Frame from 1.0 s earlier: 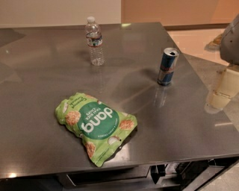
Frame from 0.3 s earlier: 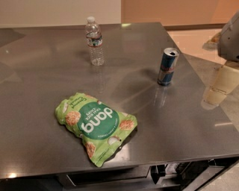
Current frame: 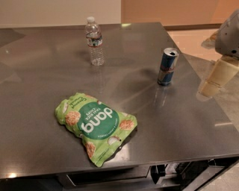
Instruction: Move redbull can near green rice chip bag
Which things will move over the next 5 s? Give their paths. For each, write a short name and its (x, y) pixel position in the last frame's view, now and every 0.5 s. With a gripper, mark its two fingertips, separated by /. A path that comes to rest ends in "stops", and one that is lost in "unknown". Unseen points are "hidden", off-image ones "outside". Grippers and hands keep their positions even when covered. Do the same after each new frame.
Red Bull can: (168, 67) (168, 67) (168, 67) (168, 67) (168, 67) (168, 67) (165, 66) (157, 64) (142, 62) (131, 72) (122, 85)
robot gripper: (201, 98)/(202, 45) (193, 86)/(199, 41) (185, 76)/(194, 37) (176, 73)/(186, 38) (168, 73)/(177, 43) (162, 71)/(168, 50) (158, 66)/(164, 51) (151, 63)/(156, 48) (136, 61)/(141, 45) (124, 71)/(129, 55) (116, 84)/(121, 68)

